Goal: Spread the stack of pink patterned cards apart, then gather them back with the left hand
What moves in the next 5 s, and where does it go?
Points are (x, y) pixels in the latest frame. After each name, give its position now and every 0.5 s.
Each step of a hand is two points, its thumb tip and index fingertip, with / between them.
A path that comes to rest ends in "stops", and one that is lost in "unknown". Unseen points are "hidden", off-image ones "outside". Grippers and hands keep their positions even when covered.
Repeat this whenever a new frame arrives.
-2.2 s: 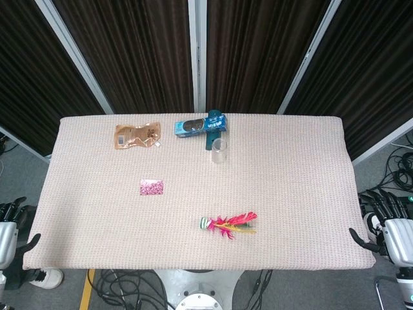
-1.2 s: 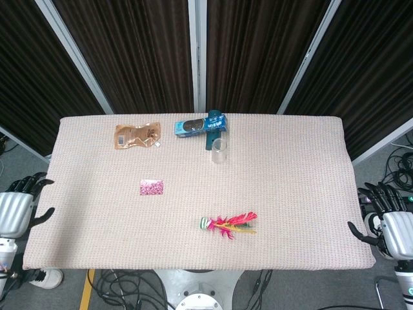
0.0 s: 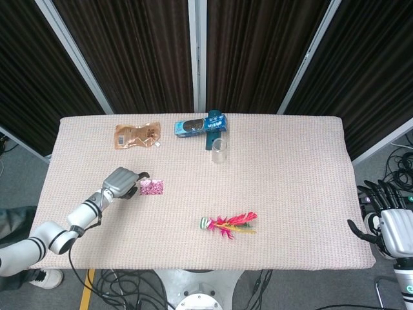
pink patterned card: (152, 187) (152, 187) (153, 194) (155, 198) (155, 199) (157, 200) (159, 201) stops
pink patterned card: (152, 187) (152, 187) (152, 188) (152, 189) (153, 191) (155, 201) (156, 212) stops
left robot hand: (137, 188)/(148, 176) (141, 192)/(152, 180) (143, 199)/(154, 189) (144, 204)/(155, 194) (143, 203)/(154, 192) (144, 206)/(155, 197) (145, 215)/(156, 205) (145, 214)/(156, 204) (141, 209)/(151, 198) (135, 207)/(145, 196) (136, 209)/(147, 199)
right robot hand: (348, 220)/(357, 187) (350, 221)/(359, 187) (352, 221)/(361, 188) (354, 222)/(363, 189) (356, 223)/(366, 190) (356, 223)/(366, 191) (357, 224)/(368, 191) (359, 225)/(371, 192) stops
human hand: outside outside outside outside outside outside outside outside outside (1, 150)/(3, 152) (8, 149)/(13, 151)

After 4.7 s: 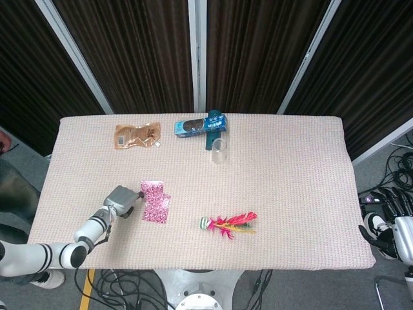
pink patterned card: (159, 201) (161, 200) (163, 201) (169, 201) (174, 201) stops
pink patterned card: (152, 187) (152, 187) (152, 187) (152, 187) (152, 187) (152, 187) (152, 187) (152, 187) (152, 189) (149, 190) (147, 206)
left robot hand: (134, 207)/(143, 196) (138, 210)/(148, 199) (141, 209)/(151, 199) (147, 211)/(157, 200) (149, 205)/(160, 191) (148, 201)/(156, 178) (148, 198)/(154, 177) (149, 197)/(153, 179) (149, 198)/(153, 181) (144, 198)/(148, 181) (145, 213)/(150, 198)
human hand: (1, 150)/(3, 152) (11, 150)/(17, 152) (14, 156)/(20, 158) (16, 156)/(21, 158) (14, 155)/(20, 157) (14, 155)/(19, 156) (16, 154)/(21, 156) (17, 156)/(23, 157) (17, 155)/(23, 156) (10, 154)/(27, 152) (11, 149)/(24, 146)

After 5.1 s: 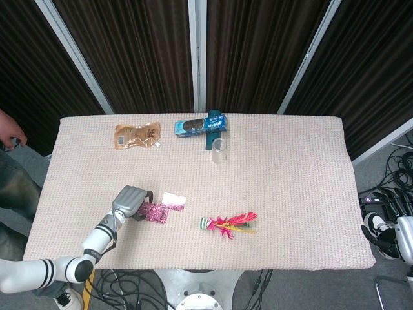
pink patterned card: (146, 209) (151, 212) (154, 214) stops
left robot hand: (145, 217)/(150, 201) (148, 219)/(153, 204) (149, 221)/(155, 205) (150, 222)/(157, 206) (150, 223)/(157, 206) (150, 221)/(162, 199) (163, 210)/(172, 190) (169, 211)/(177, 193) stops
human hand: (12, 148)/(23, 145) (17, 144)/(23, 144) (16, 145)/(21, 147) (14, 147)/(19, 148) (17, 149)/(22, 150) stops

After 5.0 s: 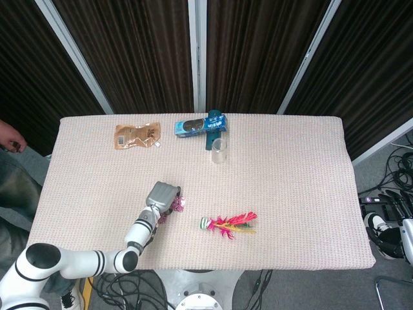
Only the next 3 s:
pink patterned card: (172, 203) (173, 199) (160, 207) (154, 213) stops
left robot hand: (172, 211)/(178, 195) (171, 206)/(177, 191) (155, 215)/(162, 199) (151, 222)/(157, 205) (153, 223)/(158, 207) (154, 224)/(160, 204) (122, 199)/(123, 175)

